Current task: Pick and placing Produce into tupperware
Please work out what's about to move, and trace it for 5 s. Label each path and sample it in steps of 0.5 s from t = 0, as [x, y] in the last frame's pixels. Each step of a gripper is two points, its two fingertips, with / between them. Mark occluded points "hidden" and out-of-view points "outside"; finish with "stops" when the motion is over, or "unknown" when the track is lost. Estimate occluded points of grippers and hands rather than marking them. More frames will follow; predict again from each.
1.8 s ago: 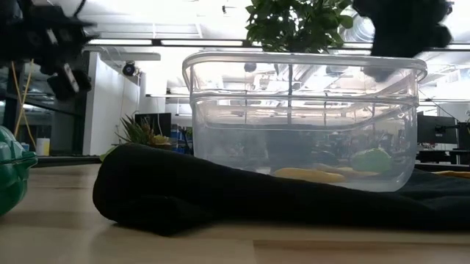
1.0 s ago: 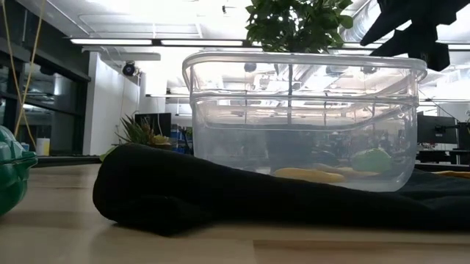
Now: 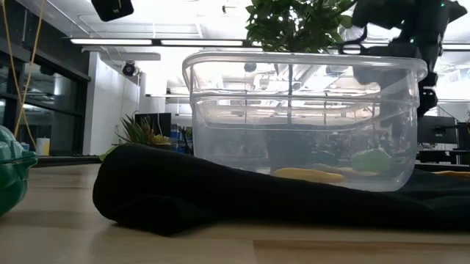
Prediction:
light green cabbage: [371, 161] [371, 161] [371, 161] [371, 161] [371, 161] [371, 161] [370, 146] [368, 114] [366, 78] hidden hidden
robot's right gripper: [382, 128]/[393, 138] [369, 147]/[378, 154] [361, 147]/[372, 155] [360, 148]/[371, 156] [361, 163]/[370, 170] [363, 164]/[370, 169] [364, 163]/[371, 169] [361, 116]/[367, 131] [343, 29]/[345, 63] outside outside

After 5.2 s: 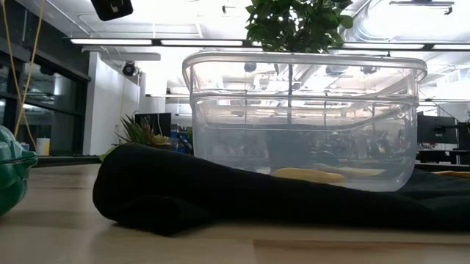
light green cabbage: hidden hidden [296, 12] [296, 66] [294, 83] [293, 90] [293, 90] [284, 109] [271, 141] [263, 160] [263, 160]
robot's left gripper: outside outside stops
robot's right gripper: outside outside outside/[295, 31] [284, 62]/[294, 90] [278, 75]/[291, 99] [280, 86]/[295, 109] [278, 85]/[295, 110] [276, 85]/[293, 112] [275, 83]/[293, 111] outside/[285, 21] outside

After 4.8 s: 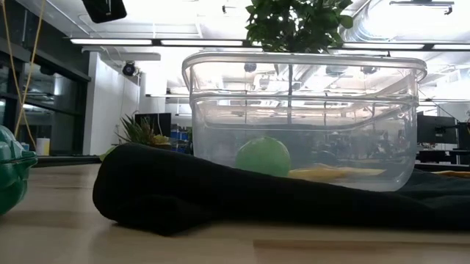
robot's left gripper: [116, 0]/outside [118, 2]/outside [121, 5]/[119, 0] [121, 5]/[119, 0] [123, 3]/outside outside outside outside outside stops
robot's right gripper: outside outside outside/[393, 25] [418, 33]/[432, 60] [352, 11]/[356, 45] [432, 28]/[410, 62] outside outside outside outside outside

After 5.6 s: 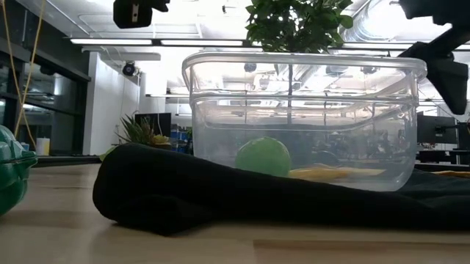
robot's left gripper: outside outside outside outside [170, 2]/outside [170, 2]/outside [170, 2]/outside [170, 2]/outside [171, 2]/outside [171, 2]/outside outside
robot's right gripper: outside/[462, 114] outside outside outside outside outside outside outside outside/[437, 16] outside outside

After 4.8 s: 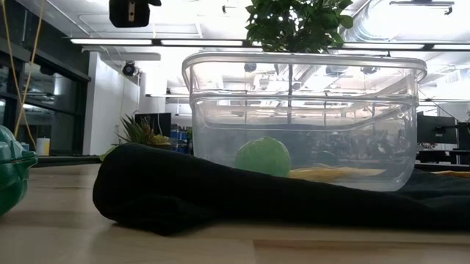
light green cabbage: [263, 160] [263, 160] [263, 160] [263, 160] [263, 160] [263, 160] [244, 159] [240, 159] stops
dark green toy watermelon: hidden hidden hidden [311, 37] [318, 60] [317, 62] [344, 130] [344, 149] stops
robot's left gripper: outside outside outside outside [113, 7]/[111, 1] [114, 7]/[112, 1] [114, 7]/[112, 1] [114, 7]/[112, 1] [96, 12]/[93, 6] outside outside
robot's right gripper: outside outside outside/[292, 11] [301, 28]/[305, 66] [304, 57]/[313, 90] [303, 52]/[312, 88] [303, 49]/[313, 89] [285, 23]/[298, 68] [330, 2]/[341, 26] [364, 15]/[375, 28] [383, 26]/[400, 42]

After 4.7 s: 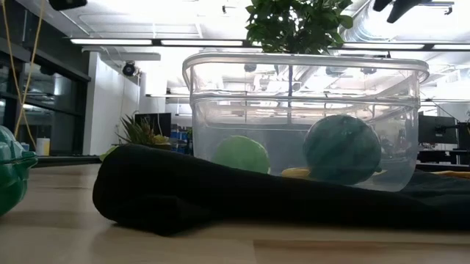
robot's left gripper: outside [86, 21]/[85, 17] [110, 47]/[108, 44] [131, 77]/[123, 70] [133, 89]/[125, 85] [139, 106]/[127, 103] [142, 123]/[126, 121] [141, 134]/[125, 132] [136, 144]/[119, 142] [139, 146]/[121, 145] [137, 149]/[120, 148]
robot's right gripper: [378, 14]/[390, 25] [390, 39]/[408, 66] [396, 53]/[412, 84] [390, 34]/[401, 69] [378, 39]/[389, 71] [370, 38]/[383, 70] stops

